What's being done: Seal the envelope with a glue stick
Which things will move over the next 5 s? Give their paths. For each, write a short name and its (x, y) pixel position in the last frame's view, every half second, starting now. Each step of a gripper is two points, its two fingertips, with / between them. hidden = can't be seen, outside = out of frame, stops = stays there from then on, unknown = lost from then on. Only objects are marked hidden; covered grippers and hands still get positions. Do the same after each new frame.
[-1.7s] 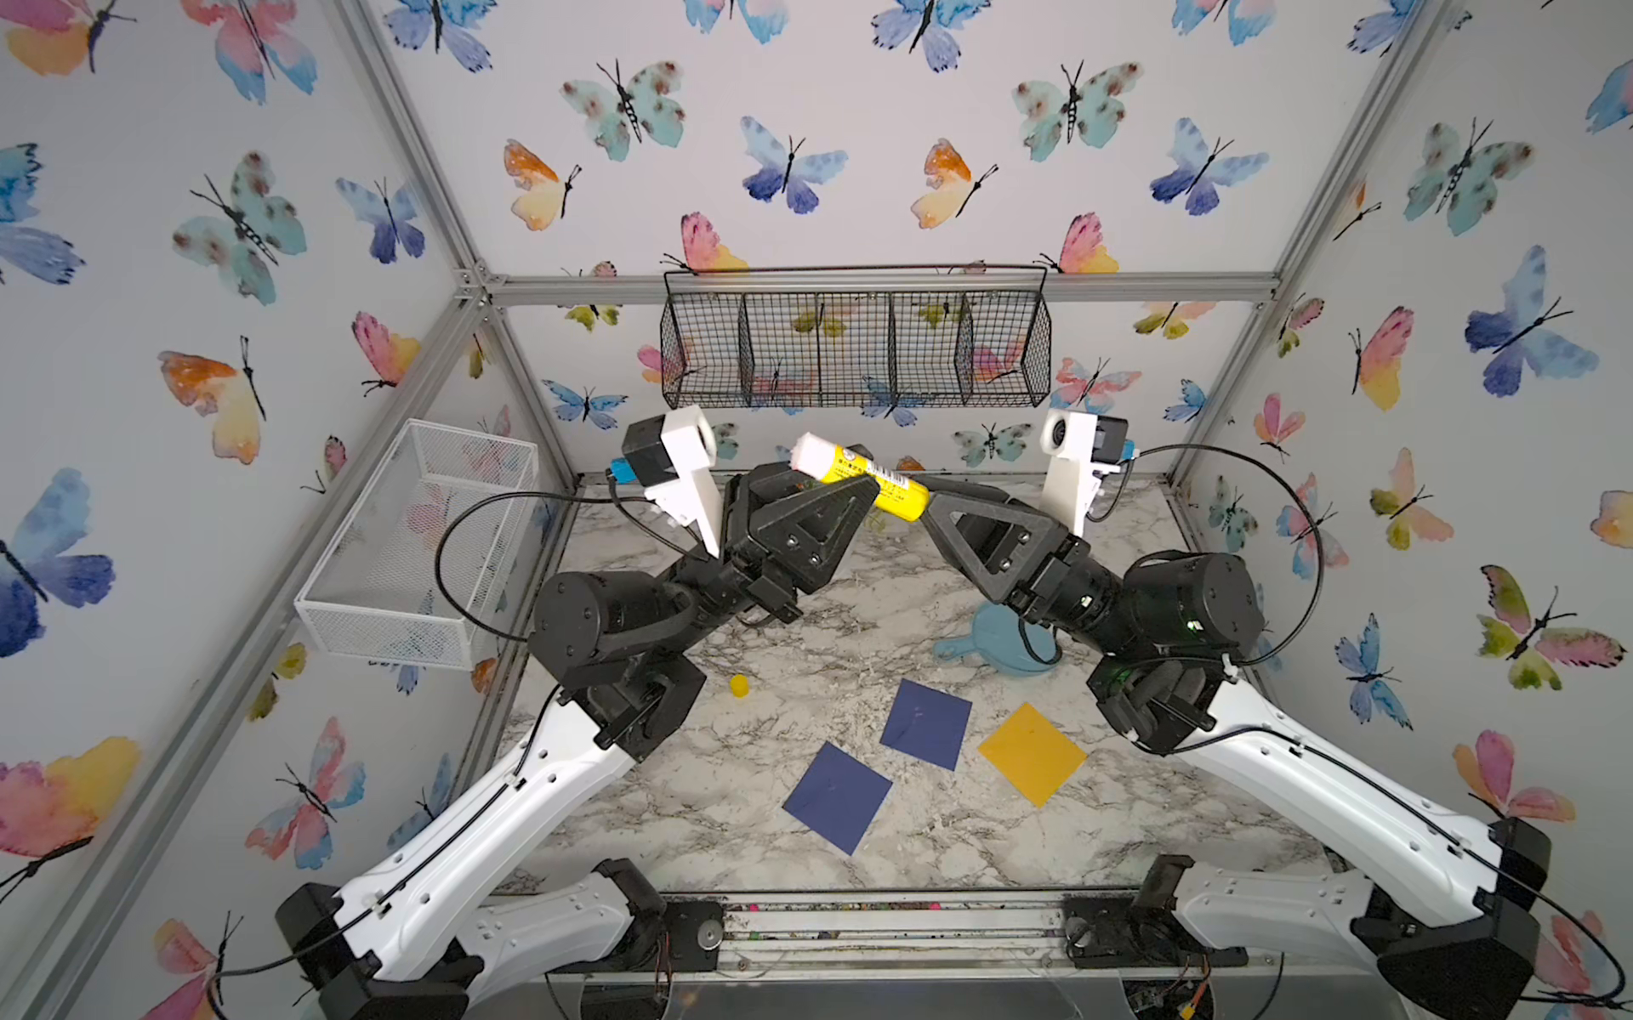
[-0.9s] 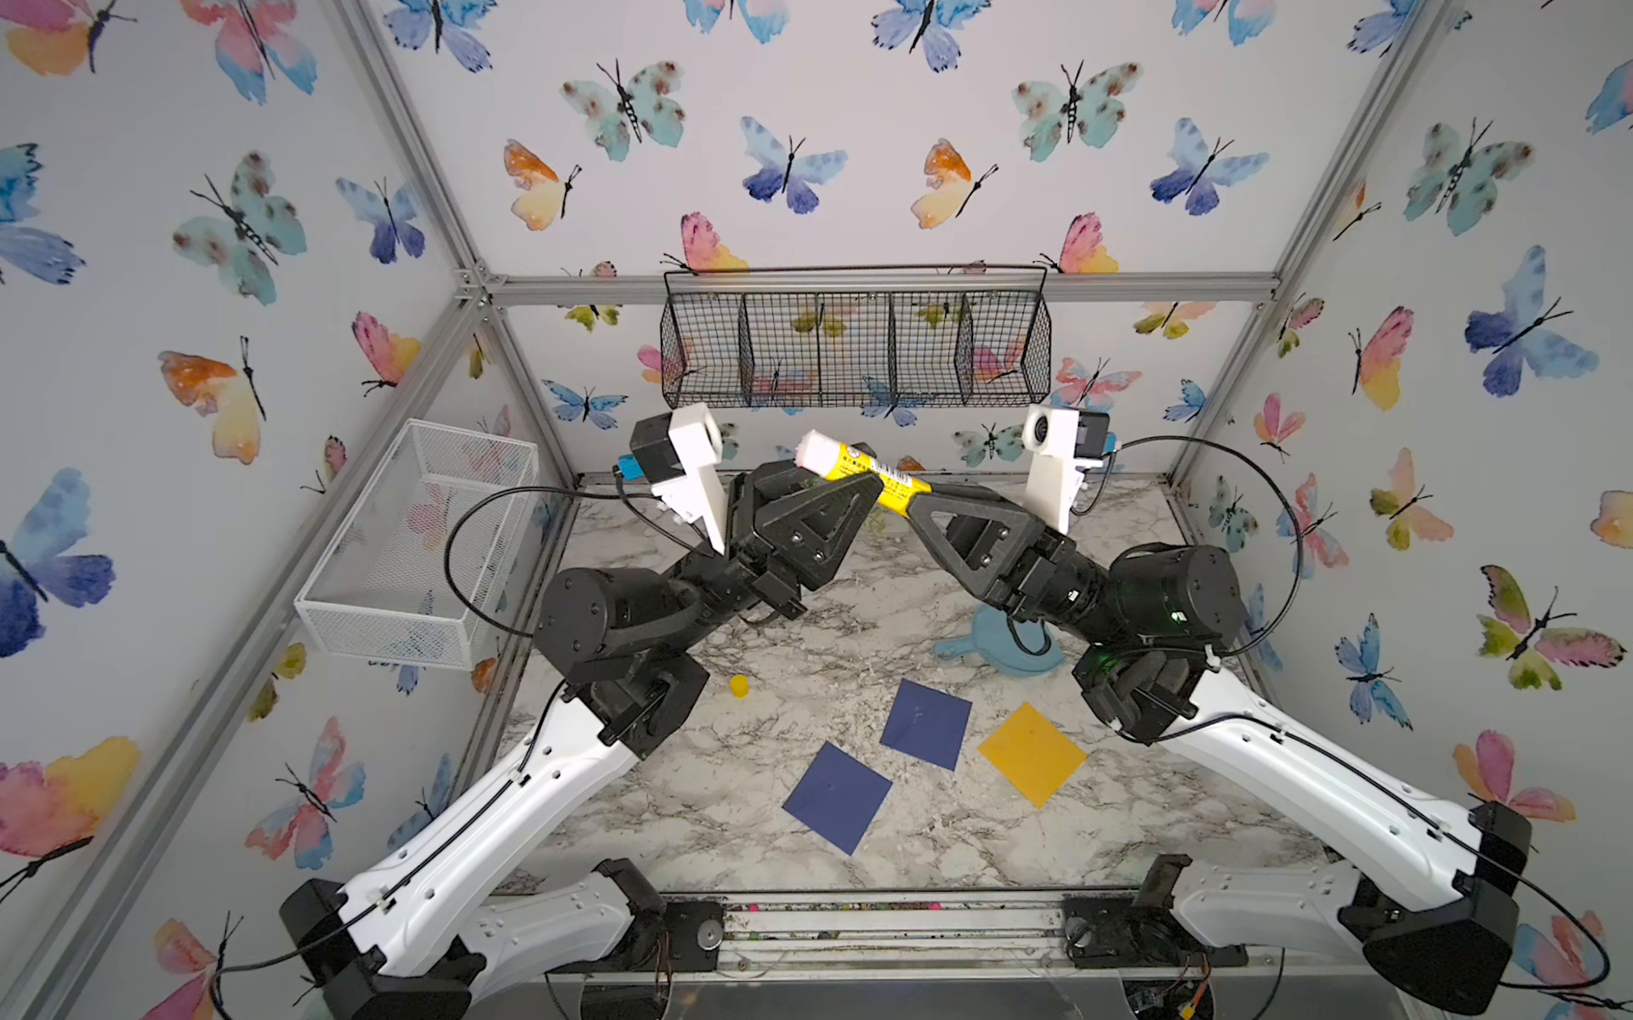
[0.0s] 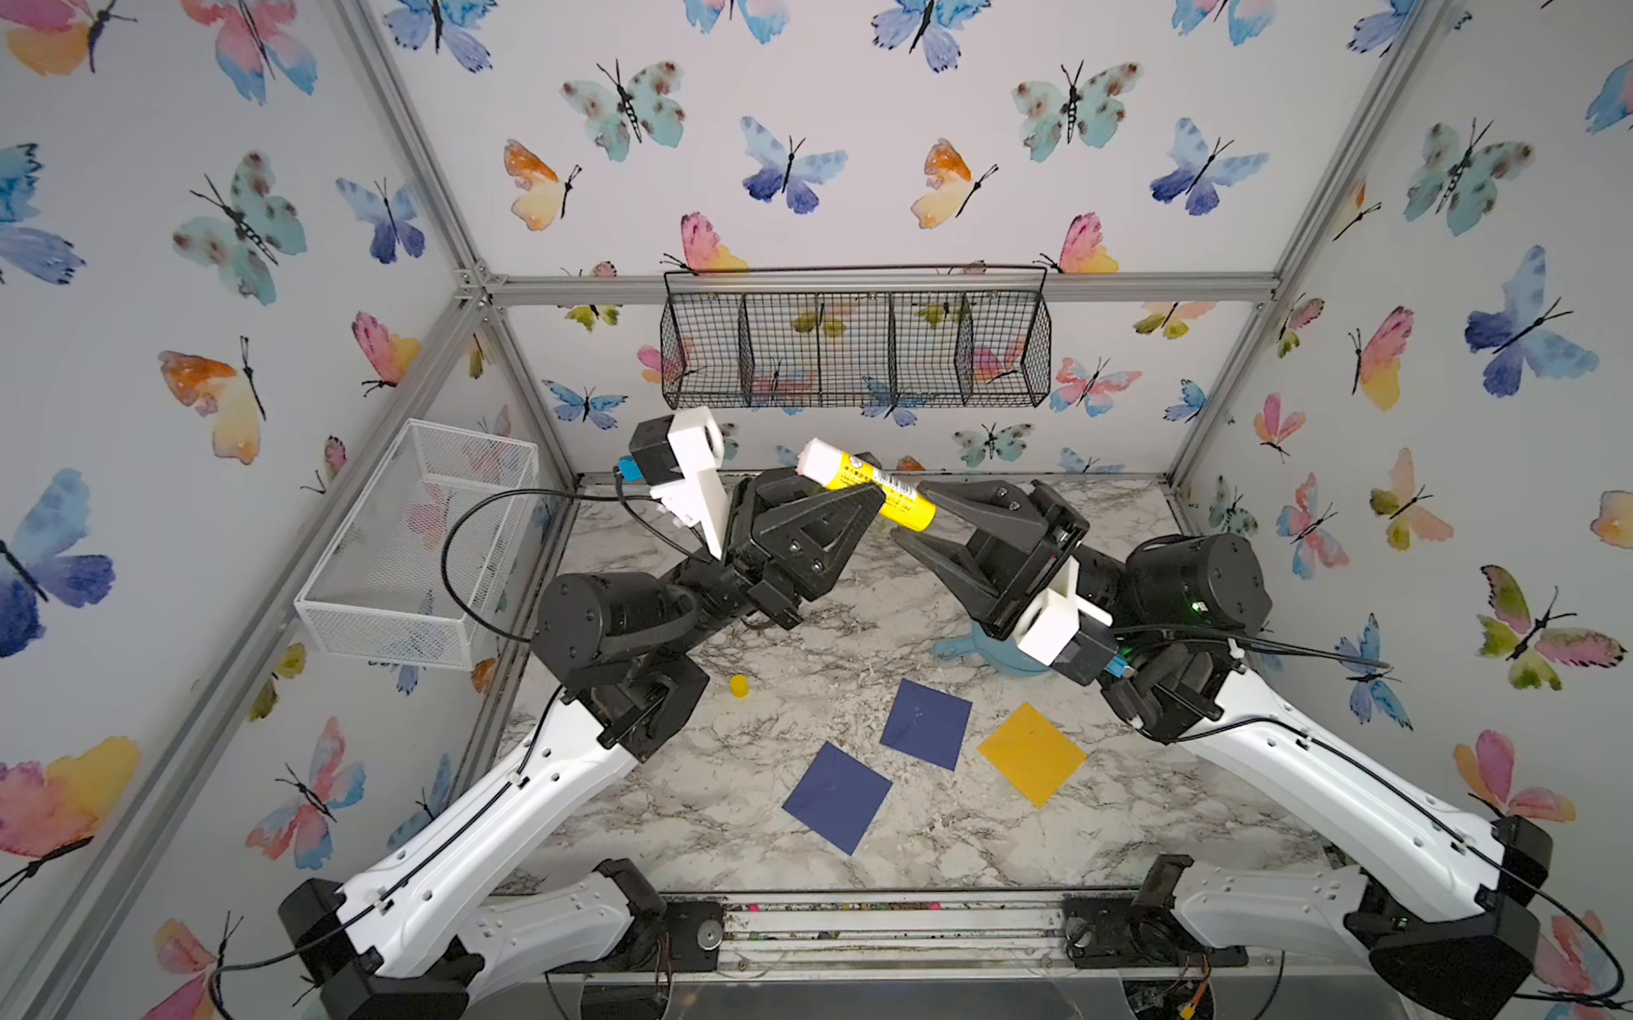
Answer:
yellow glue stick: (865, 484) (856, 483) (851, 482) (850, 479) (854, 475) (853, 480) (875, 474) (940, 472) (962, 476) stops
robot's left gripper: (869, 458)/(872, 480) (857, 459)/(861, 480) (854, 459)/(858, 483) (852, 454)/(857, 477) (857, 450)/(863, 472) (852, 452)/(861, 479) (821, 522)/(847, 539) (776, 591)/(800, 599) (730, 652)/(751, 659) (728, 680)/(750, 687) (730, 683)/(751, 691)
robot's right gripper: (895, 537)/(920, 497) (970, 525)/(975, 470) (921, 503)/(895, 481) (893, 492)/(866, 478) (883, 493)/(865, 484) (878, 494)/(864, 488) (897, 480)/(900, 473) (933, 490)/(949, 484) (964, 488)/(980, 483) stops

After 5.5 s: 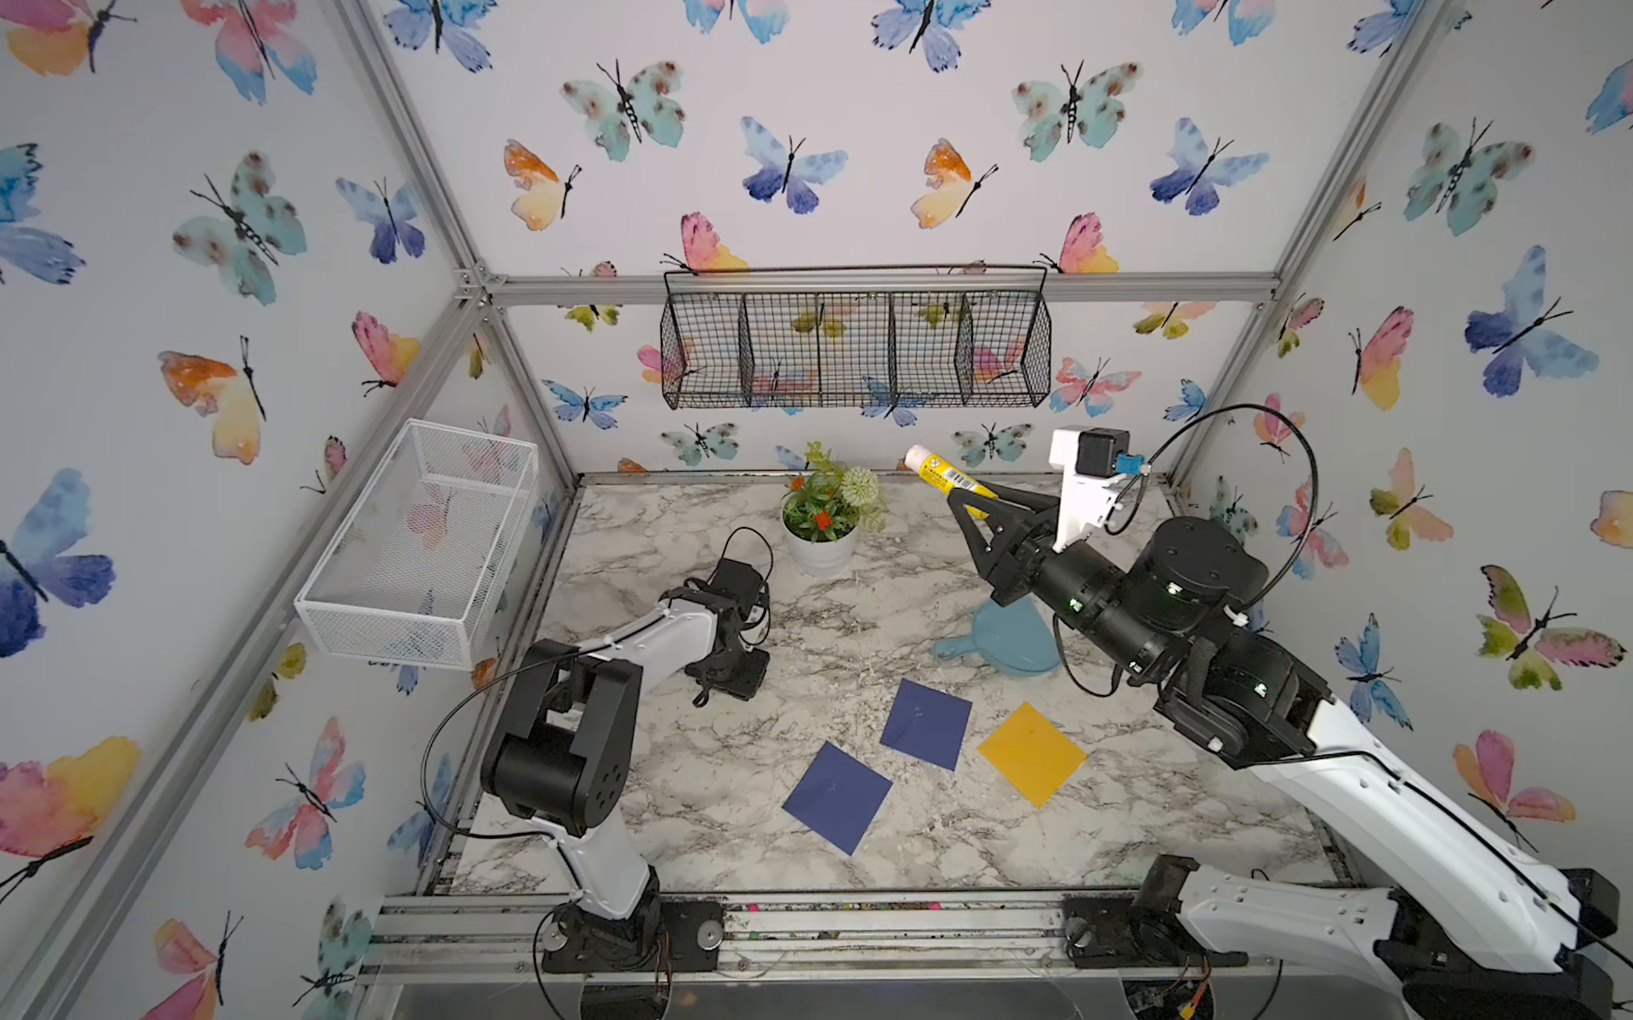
yellow glue stick: (952, 482) (949, 484) (947, 486) (941, 491) (936, 505) (935, 556) (905, 588) stops
yellow glue cap: hidden hidden hidden hidden (797, 574) (789, 588) (792, 615) (800, 606) (813, 598) stops
robot's left gripper: (732, 681)/(752, 688) (731, 680)/(752, 688) (734, 680)/(751, 686) (752, 657)/(767, 662) (793, 557)/(805, 568) (784, 559)/(791, 585) (789, 594)/(792, 629) (795, 580)/(799, 615) (811, 574)/(814, 609) stops
robot's right gripper: (950, 496)/(966, 490) (948, 496)/(963, 490) (948, 496)/(963, 491) (948, 497)/(963, 491) (937, 518)/(950, 506) (956, 582)/(960, 552) (926, 614)/(922, 580) (942, 623)/(934, 586) (930, 621)/(921, 585) stops

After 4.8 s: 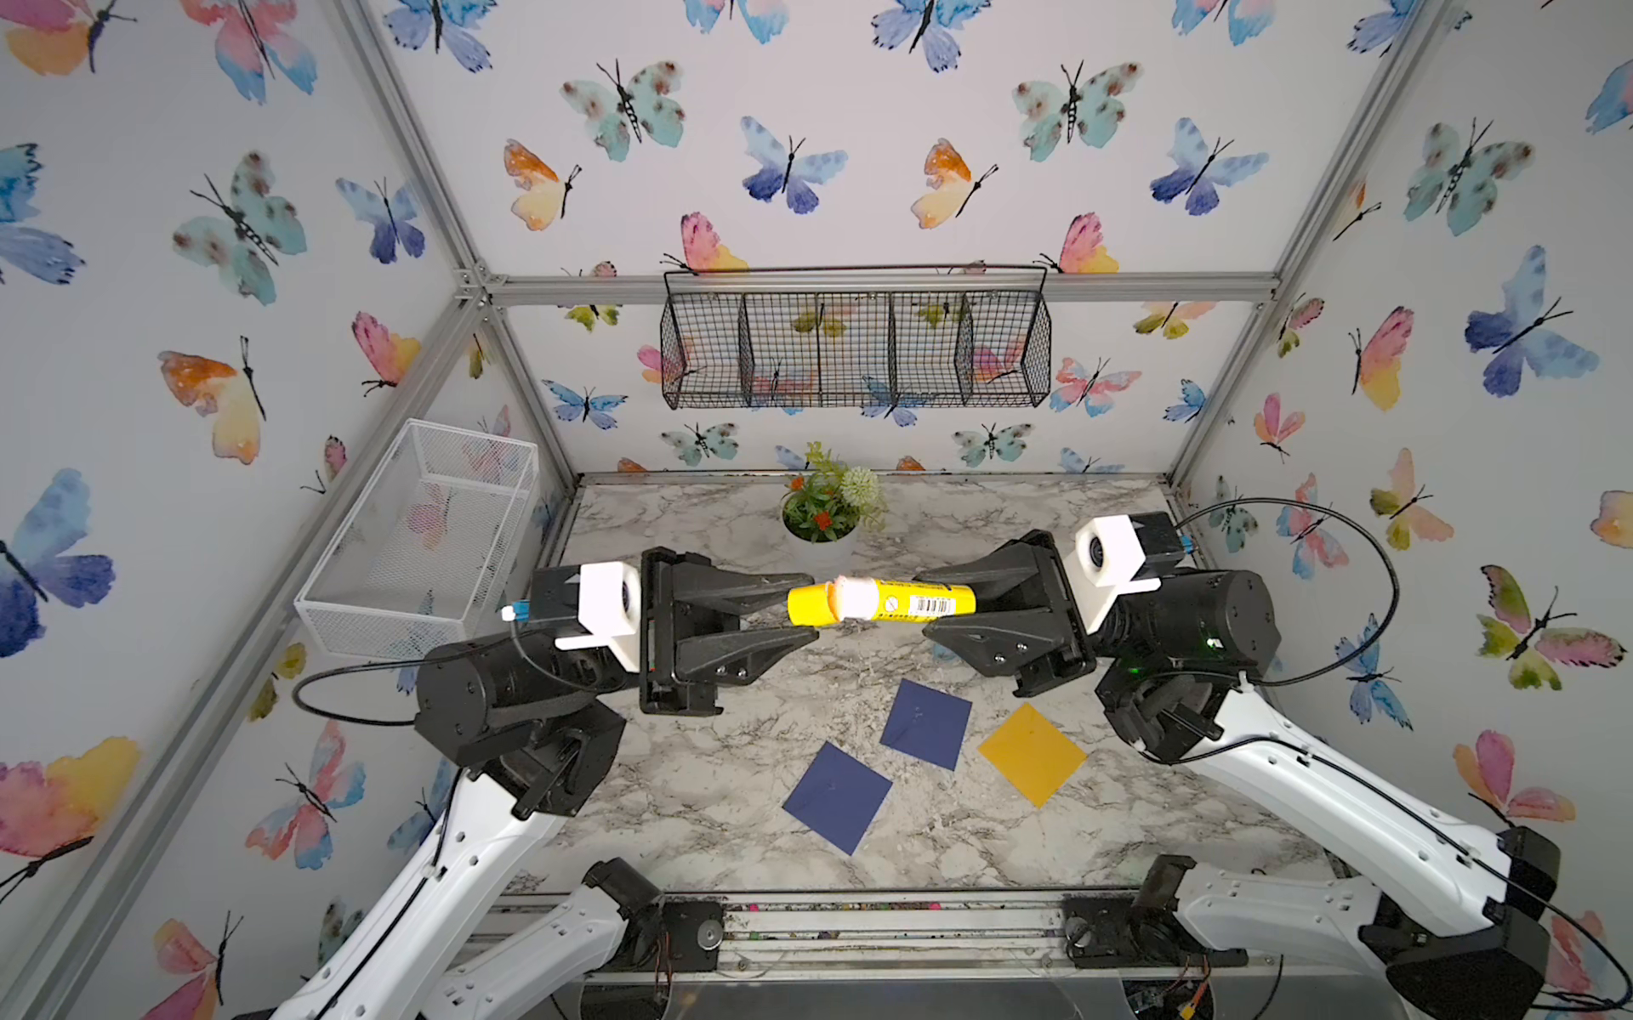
yellow glue stick: (903, 602) (910, 596) (919, 589) (920, 601) (921, 611) (922, 617) (919, 620) (904, 621) (885, 642) (868, 679) (860, 705)
yellow glue cap: (814, 604) (819, 596) (824, 586) (834, 598) (846, 609) (856, 617) (858, 617) (848, 613) (841, 631) (838, 667) (839, 690)
robot's left gripper: (809, 583)/(812, 620) (811, 573)/(815, 609) (822, 567)/(824, 603) (836, 576)/(839, 611) (847, 595)/(848, 628) (863, 608)/(863, 641) (871, 604)/(871, 641) (863, 589)/(870, 653) (747, 591)/(781, 656) (779, 606)/(814, 646) (792, 608)/(826, 648)
robot's right gripper: (929, 623)/(920, 588) (924, 618)/(918, 584) (939, 611)/(936, 574) (933, 620)/(931, 585) (932, 631)/(930, 598) (932, 640)/(928, 606) (929, 643)/(923, 609) (917, 640)/(915, 609) (891, 620)/(901, 601) (863, 688)/(873, 676) (857, 712)/(868, 701)

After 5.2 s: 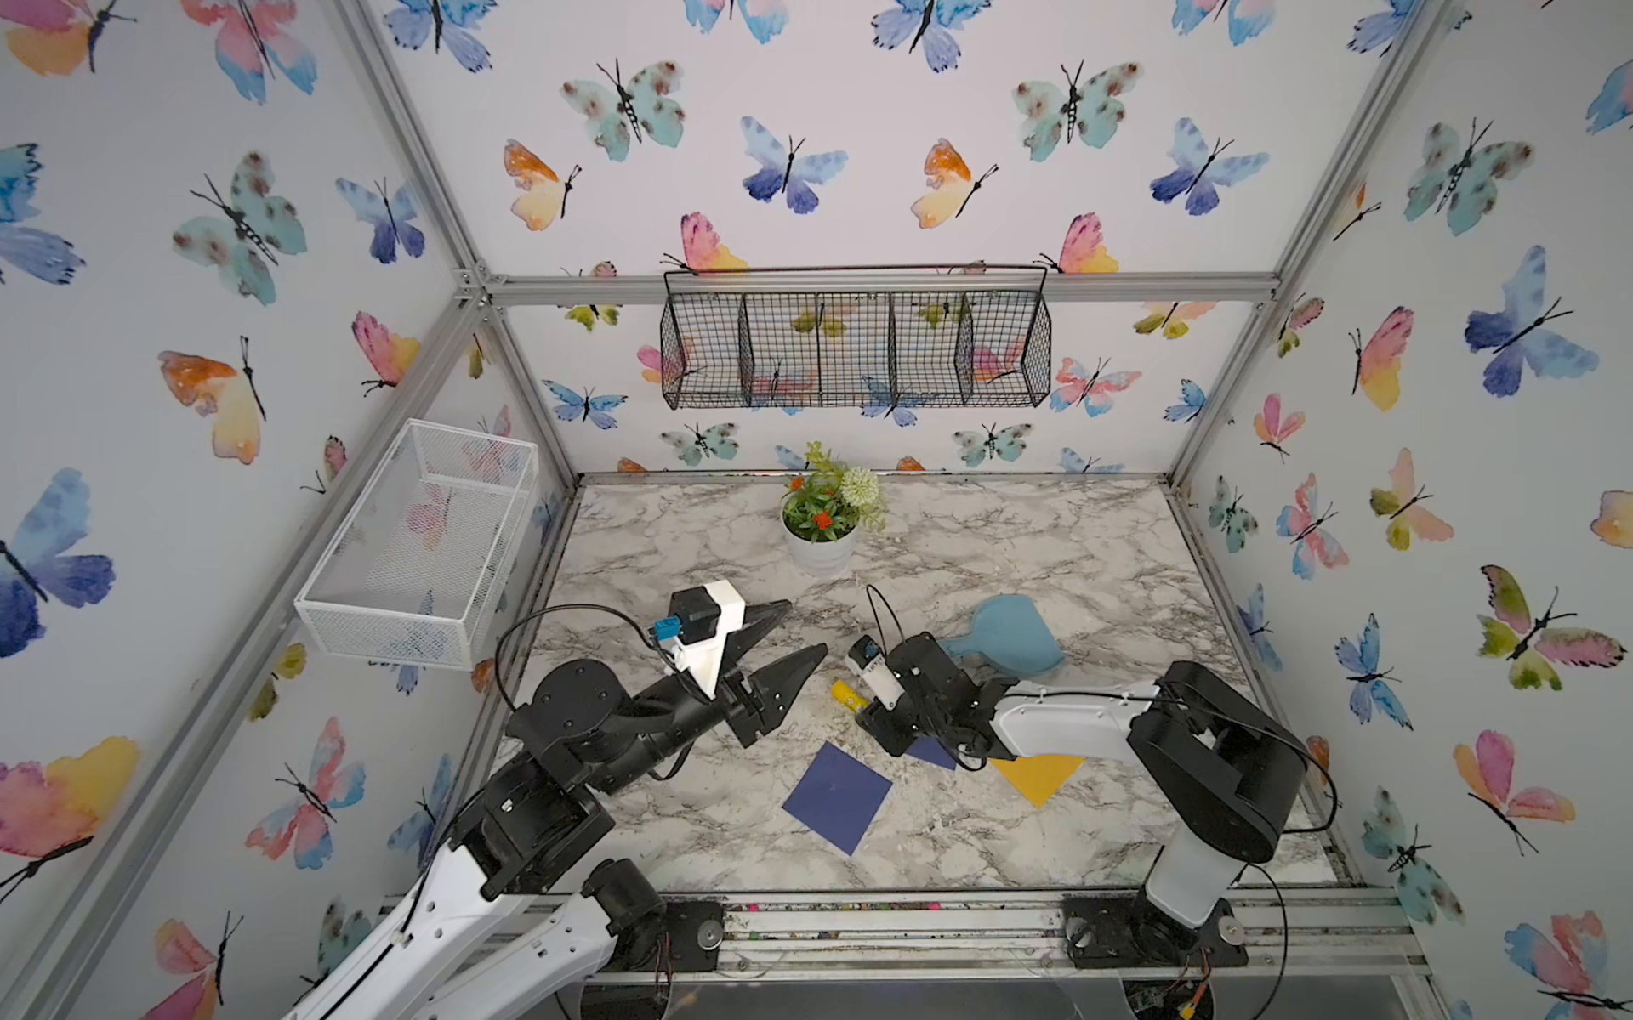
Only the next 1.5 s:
robot's left gripper: (794, 606)/(828, 645) (755, 577)/(826, 614) (618, 625)/(689, 612) (601, 675)/(668, 657)
robot's right gripper: (857, 722)/(874, 705) (861, 671)/(909, 634) (1043, 610)/(1108, 606) (1067, 622)/(1133, 626)

